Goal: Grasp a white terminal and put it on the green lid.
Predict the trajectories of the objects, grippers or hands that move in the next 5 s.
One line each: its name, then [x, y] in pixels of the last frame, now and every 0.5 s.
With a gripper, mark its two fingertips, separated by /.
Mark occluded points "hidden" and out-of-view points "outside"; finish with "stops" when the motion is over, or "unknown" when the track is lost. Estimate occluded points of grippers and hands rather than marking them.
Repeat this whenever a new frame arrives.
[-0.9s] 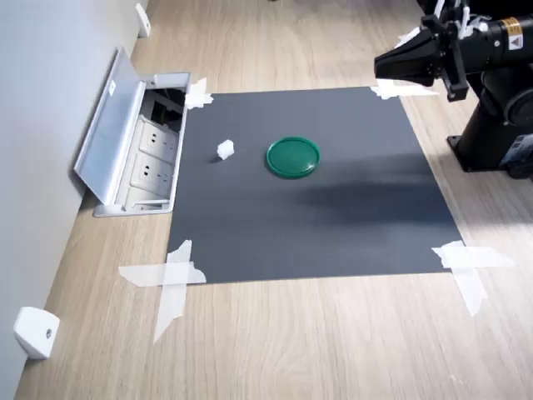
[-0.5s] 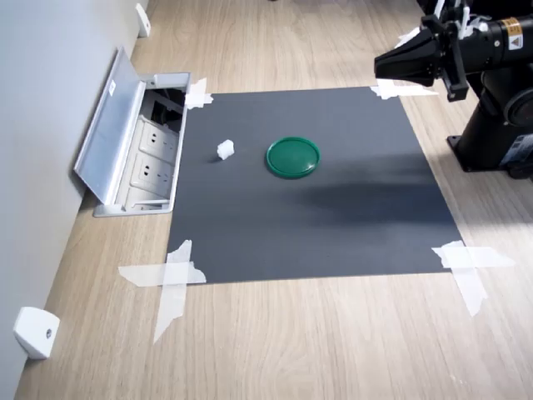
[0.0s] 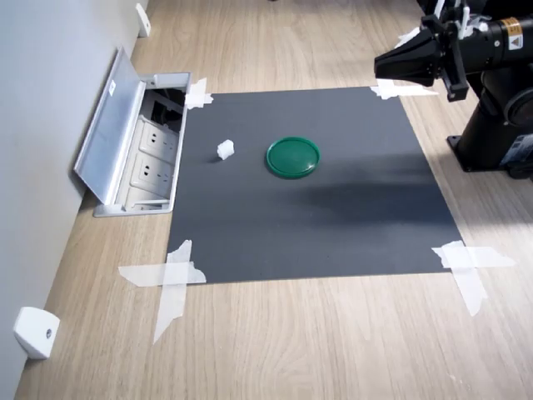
white terminal block: [226, 150] [226, 150] [226, 150] [226, 150] [226, 150] [226, 150] [226, 150] [226, 150] [226, 150] [237, 152] [262, 148]
gripper: [378, 71]/[378, 71] [378, 71]/[378, 71] [376, 66]/[376, 66] [362, 79]/[362, 79] [314, 112]/[314, 112] [259, 119]/[256, 110] [241, 131]/[232, 105] [235, 153]/[224, 129] [233, 161]/[224, 140] [238, 153]/[237, 150] [287, 135]/[285, 132]

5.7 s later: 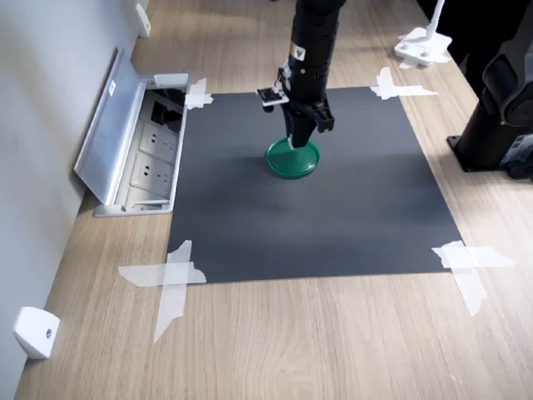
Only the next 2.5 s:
gripper: [297, 142]/[295, 139] [297, 149]/[291, 141] [291, 152]/[280, 133] [273, 61]/[273, 61] [356, 55]/[356, 54] [377, 62]/[377, 62]

